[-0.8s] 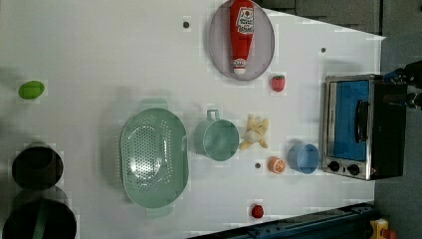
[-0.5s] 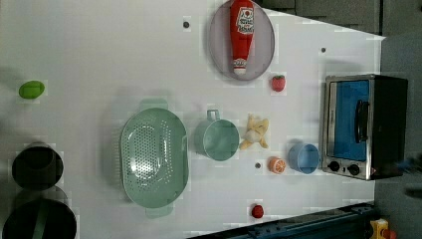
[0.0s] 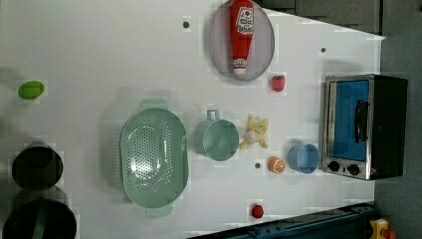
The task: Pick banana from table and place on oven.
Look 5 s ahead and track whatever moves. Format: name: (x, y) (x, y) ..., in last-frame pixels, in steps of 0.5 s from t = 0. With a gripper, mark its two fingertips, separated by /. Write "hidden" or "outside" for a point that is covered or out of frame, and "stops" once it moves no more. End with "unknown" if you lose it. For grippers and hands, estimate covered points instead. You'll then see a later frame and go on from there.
peeled toy banana: (255, 133) (255, 133) (255, 133) (255, 133) (255, 133) (255, 132) (274, 126) (308, 116) (353, 114) (404, 116) (420, 119)
black robot gripper: outside (340, 126)/(359, 152) (306, 126)/(325, 148) (272, 125)/(291, 144) (251, 128)/(269, 144) (245, 131)/(260, 142) (264, 126)/(277, 135) (298, 118)/(311, 129) (344, 116)/(357, 127) (398, 117)/(408, 128) (414, 120)/(420, 132)

